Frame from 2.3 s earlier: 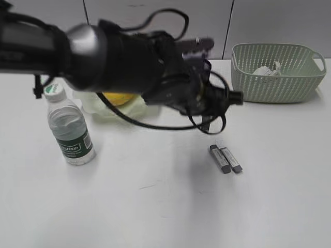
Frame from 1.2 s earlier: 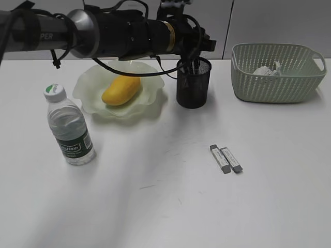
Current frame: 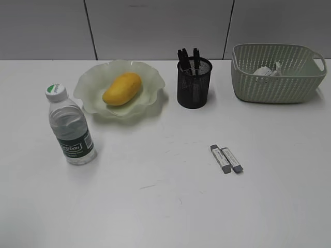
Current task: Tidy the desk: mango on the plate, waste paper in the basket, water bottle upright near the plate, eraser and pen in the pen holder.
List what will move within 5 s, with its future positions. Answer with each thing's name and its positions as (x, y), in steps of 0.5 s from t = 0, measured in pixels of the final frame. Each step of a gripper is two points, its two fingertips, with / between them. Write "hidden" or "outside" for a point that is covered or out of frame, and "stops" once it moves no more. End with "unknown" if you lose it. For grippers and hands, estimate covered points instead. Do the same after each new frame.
grey and white eraser: (232, 160) (232, 160) (232, 160) (232, 160) (230, 159) (234, 158) (216, 144) (206, 72) hidden hidden (195, 70)
grey and white eraser: (220, 159) (220, 159) (220, 159) (220, 159) (220, 158) (215, 156) (204, 158) (195, 159) stops
robot's right gripper: outside outside (297, 133)/(319, 125) (236, 160)/(252, 154) (227, 155)/(242, 150) (227, 155)/(240, 150) (204, 155)/(210, 153) (201, 56)/(208, 55) (194, 40)/(201, 38) (204, 26)/(227, 21) outside

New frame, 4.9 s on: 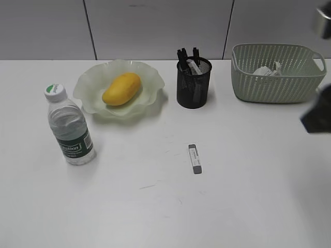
grey and white eraser: (195, 159) (195, 159) (195, 159) (195, 159) (194, 159) (198, 118) (202, 64) (204, 17) (201, 43) (200, 75) (200, 75)
robot's left gripper: outside outside outside (167, 92)/(174, 97) (192, 132)/(218, 134) (188, 158)/(208, 157) (197, 131)/(204, 132) (199, 19)/(206, 20) (195, 40)/(205, 42) (178, 18)/(194, 22) (31, 43)/(55, 52)
robot's right gripper: (306, 117)/outside outside stops

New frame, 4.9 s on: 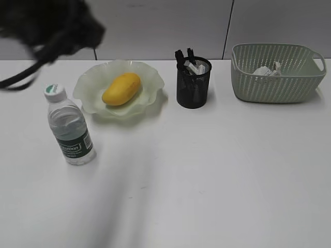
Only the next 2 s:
robot's left gripper: (75, 28)/(96, 35) outside stops

